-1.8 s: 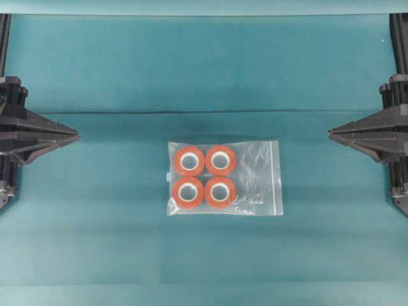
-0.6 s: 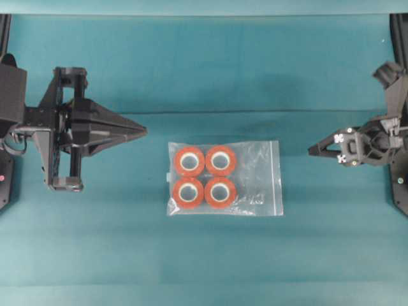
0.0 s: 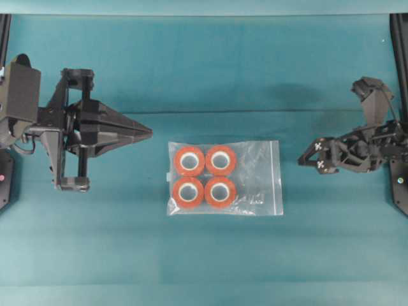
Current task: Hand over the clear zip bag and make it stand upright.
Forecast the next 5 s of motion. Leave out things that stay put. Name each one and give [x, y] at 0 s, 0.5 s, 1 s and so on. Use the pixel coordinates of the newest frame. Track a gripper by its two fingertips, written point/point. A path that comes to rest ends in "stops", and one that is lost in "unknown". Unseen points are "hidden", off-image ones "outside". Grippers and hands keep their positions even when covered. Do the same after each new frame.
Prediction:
clear zip bag with orange tape rolls: [224, 178] [224, 178] [224, 178] [224, 178] [224, 178] [224, 178] [222, 178] [222, 175] [221, 171] [219, 169] [218, 167]
left gripper: [152, 132]/[152, 135] [152, 132]/[152, 135] [152, 135]/[152, 138] [152, 137]/[152, 140] [152, 137]/[152, 140] [152, 136]/[152, 140] [152, 136]/[152, 139] [150, 139]/[150, 142] [147, 144]/[147, 147] stops
right gripper: [298, 161]/[298, 163] [282, 167]/[282, 170] [265, 171]/[265, 173] [251, 175]/[251, 177] [251, 177]/[251, 180] [247, 179]/[247, 181] [249, 175]/[249, 178] [251, 168]/[251, 170] [248, 159]/[248, 162] [239, 154]/[239, 157] [230, 149]/[231, 152]

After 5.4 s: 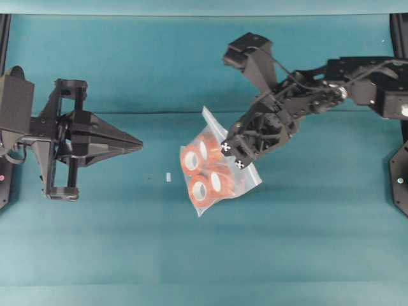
clear zip bag with orange tape rolls: [216, 166] [216, 161] [216, 156] [213, 155] [211, 156] [210, 159] [209, 162] [209, 165] stops
left gripper: [143, 143]/[143, 147] [143, 141]/[143, 144] [142, 138]/[142, 141] [142, 136]/[142, 140] [142, 134]/[142, 137] [142, 126]/[142, 130] [134, 126]/[134, 129] [125, 126]/[125, 130] [121, 126]/[121, 138] [139, 139]/[140, 175] [164, 154]/[166, 187]
right gripper: [222, 145]/[224, 147] [218, 144]/[219, 147] [214, 144]/[215, 147] [207, 145]/[208, 148] [207, 145]/[207, 148] [208, 150]/[208, 153] [208, 154]/[208, 158] [208, 159]/[208, 163] stops

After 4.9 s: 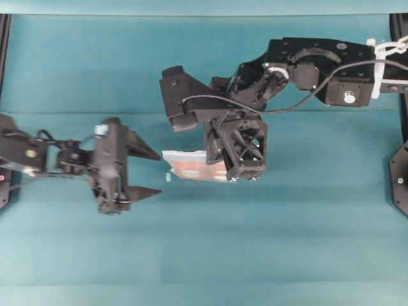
left gripper: [161, 158]/[162, 191] [176, 142]/[178, 174] [201, 150]/[203, 182] [203, 152]/[206, 181] [205, 166]/[206, 172] stops
right gripper: [207, 160]/[207, 164] [207, 161]/[207, 164] [208, 161]/[208, 164] [208, 161]/[208, 164] [207, 161]/[207, 164] [208, 158]/[208, 162] [207, 151]/[208, 160] [205, 137]/[211, 170] [213, 131]/[219, 165] [235, 119]/[240, 154] [257, 107]/[260, 145]

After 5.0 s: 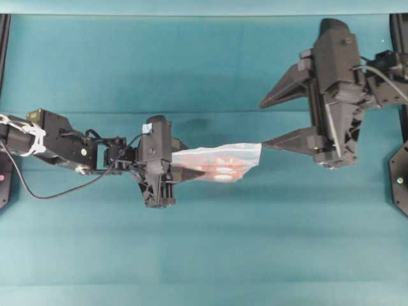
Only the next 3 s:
right gripper: [259, 106]/[261, 144] [282, 107]/[284, 144] [288, 106]/[289, 143] stops

